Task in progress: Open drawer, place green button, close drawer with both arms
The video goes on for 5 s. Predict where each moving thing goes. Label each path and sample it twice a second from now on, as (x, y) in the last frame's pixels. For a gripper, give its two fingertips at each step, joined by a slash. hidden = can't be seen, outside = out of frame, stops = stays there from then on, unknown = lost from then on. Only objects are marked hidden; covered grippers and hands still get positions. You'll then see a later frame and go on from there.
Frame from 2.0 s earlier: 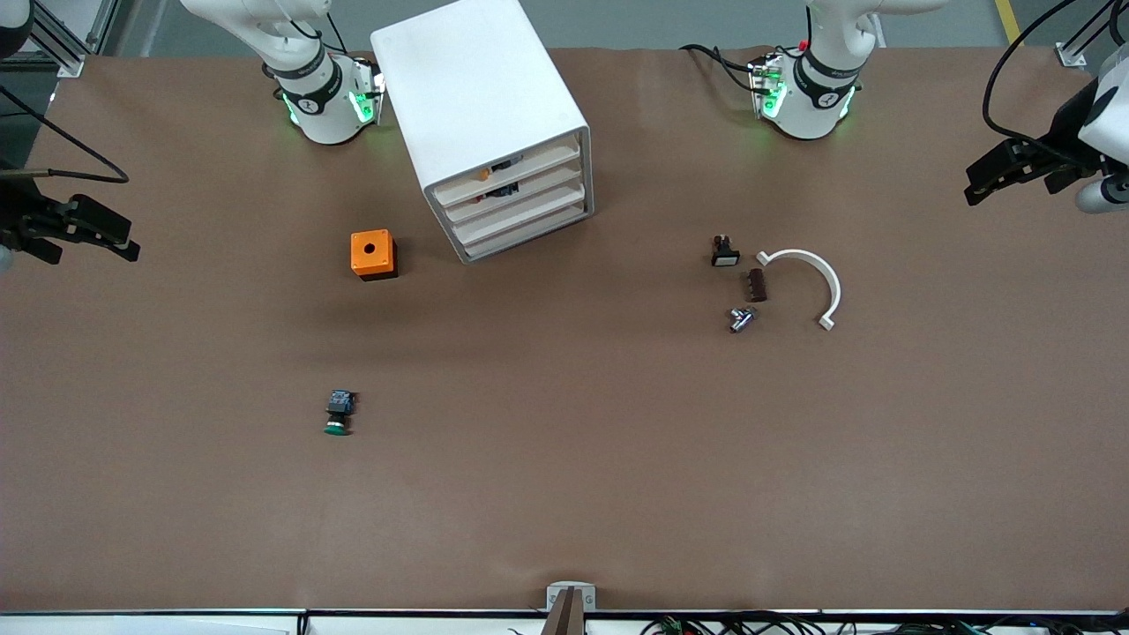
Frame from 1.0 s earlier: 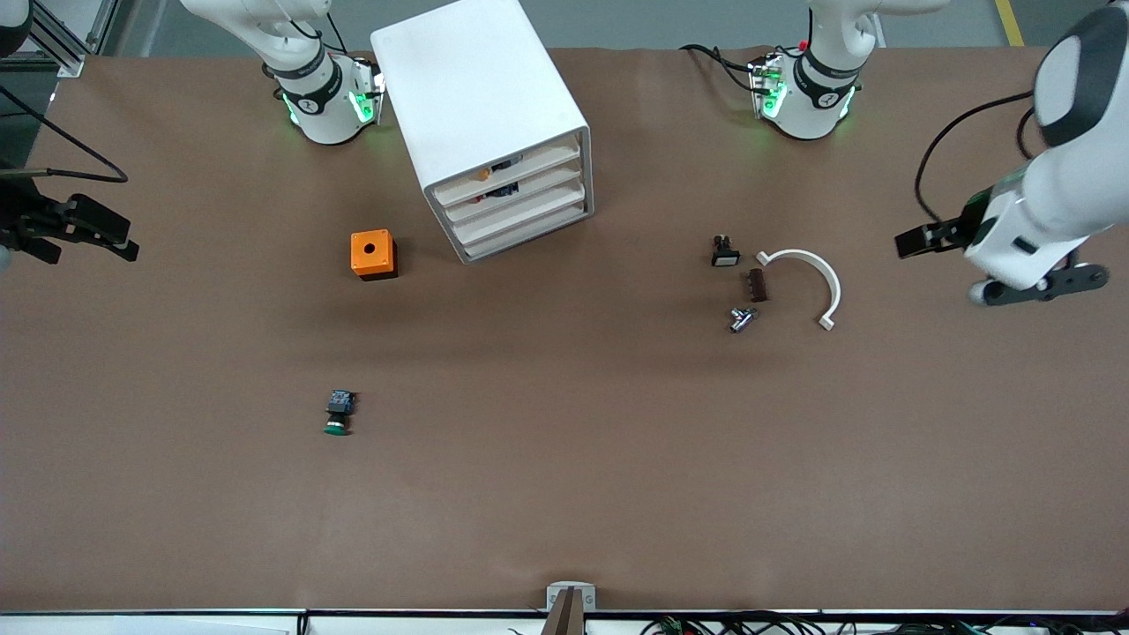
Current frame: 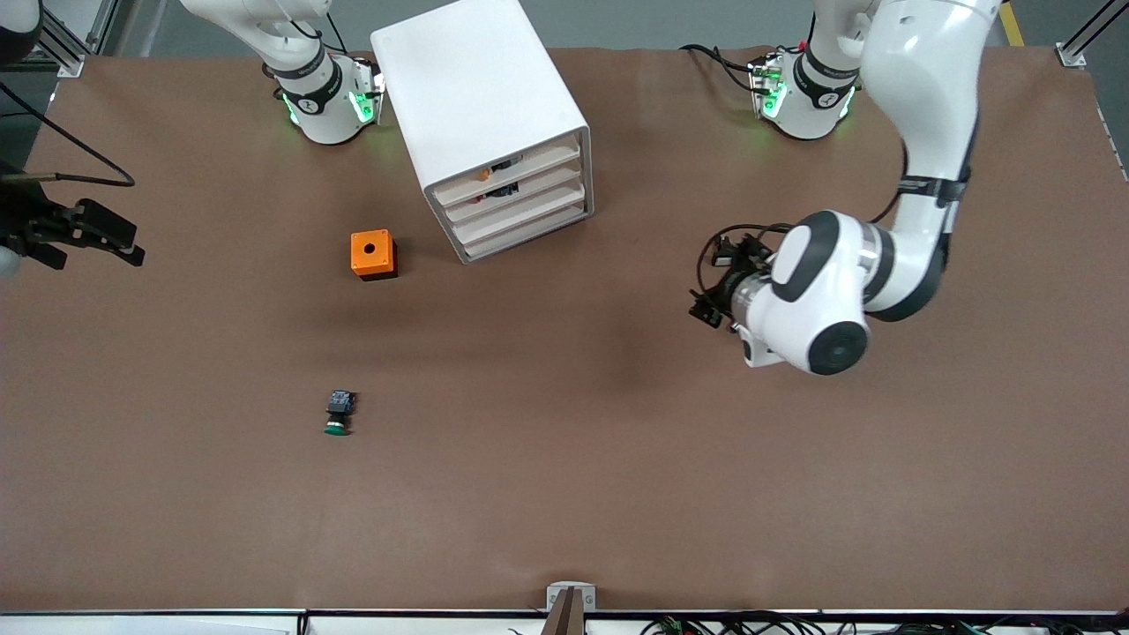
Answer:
green push button: (339, 413) (339, 413) (339, 413) (339, 413) (339, 413) (337, 413) (336, 408) (343, 391) (386, 337) (459, 300) (483, 293)
white drawer: (506, 182) (506, 182) (506, 182) (506, 182) (508, 184) (520, 213) (527, 231) (531, 240) stops
robot's left gripper: (695, 291)/(725, 248) (632, 251)/(641, 208) (585, 227)/(588, 201) (557, 211)/(553, 190) (549, 204)/(548, 198) (564, 239)/(563, 235) (576, 276)/(574, 267) (601, 310)/(594, 276) (668, 337)/(660, 297) (706, 357)/(701, 308) (716, 361)/(720, 305)
robot's right gripper: (67, 263)/(140, 260) (148, 295)/(214, 287) (236, 336)/(291, 337) (294, 378)/(340, 388) (310, 395)/(352, 406) (322, 398)/(350, 406) (329, 397)/(347, 404) (339, 377)/(356, 387) (385, 320)/(400, 336) (471, 272)/(483, 292) (529, 249)/(537, 268)

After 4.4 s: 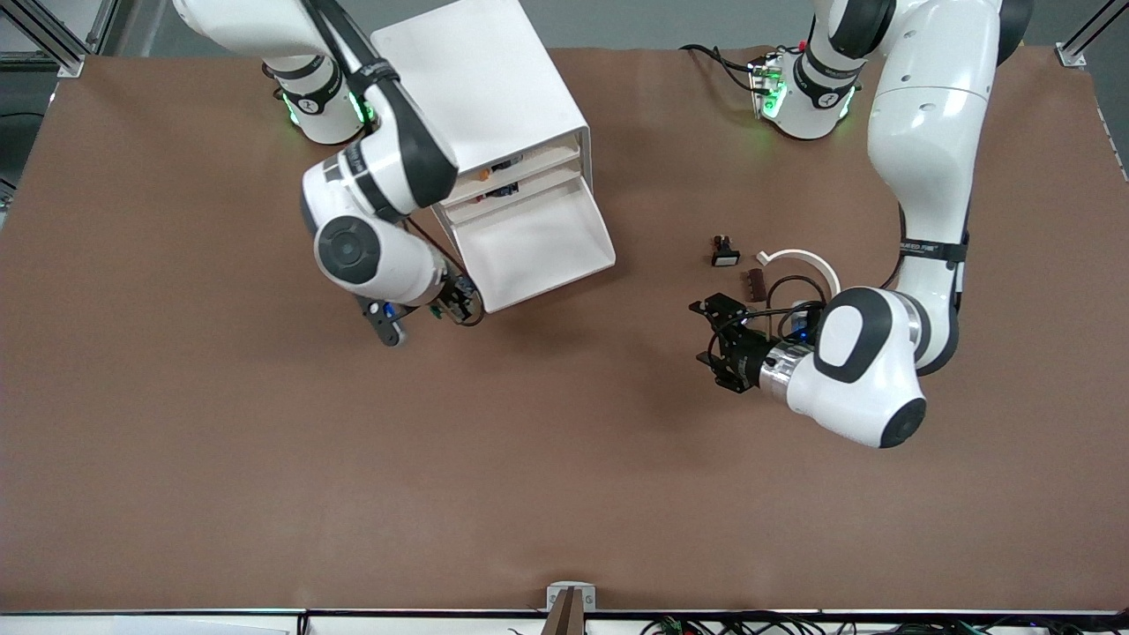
green push button: (453, 302) (477, 295) (502, 288) (526, 281) (530, 278) (531, 277) (531, 277) (531, 277) hidden hidden hidden
white drawer: (531, 240) (531, 240) (531, 240) (531, 240) (531, 240) (531, 240) (531, 240) (528, 233) (520, 214) (512, 195) (506, 182)
robot's left gripper: (699, 353)/(692, 307) (718, 361)/(719, 306) (707, 357)/(720, 302) (695, 355)/(718, 305) (639, 351)/(670, 310) (602, 356)/(641, 326) (557, 330)/(600, 310) (545, 307)/(588, 290) (528, 281)/(570, 264) (509, 244)/(550, 227) (504, 234)/(544, 217)
robot's right gripper: (454, 279)/(466, 298) (524, 252)/(532, 271) (533, 257)/(541, 277) (528, 262)/(539, 290) (454, 295)/(477, 338) (329, 316)/(364, 357) (184, 320)/(234, 340) (89, 290)/(153, 295) (95, 261)/(159, 265) (82, 263)/(149, 267) (75, 263)/(143, 266)

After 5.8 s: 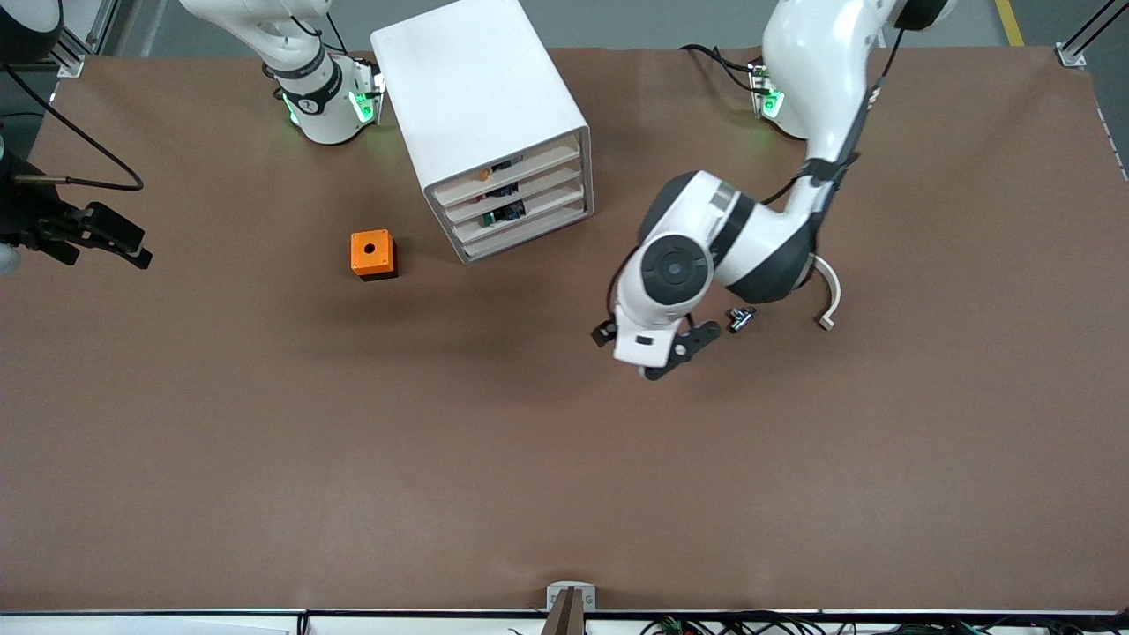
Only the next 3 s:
robot's left gripper: (606, 331)/(649, 302) (713, 349)/(763, 318) (849, 319)/(909, 293) (918, 277)/(986, 261) (961, 214)/(1033, 206) (939, 189)/(1011, 185) (943, 182)/(1016, 179)

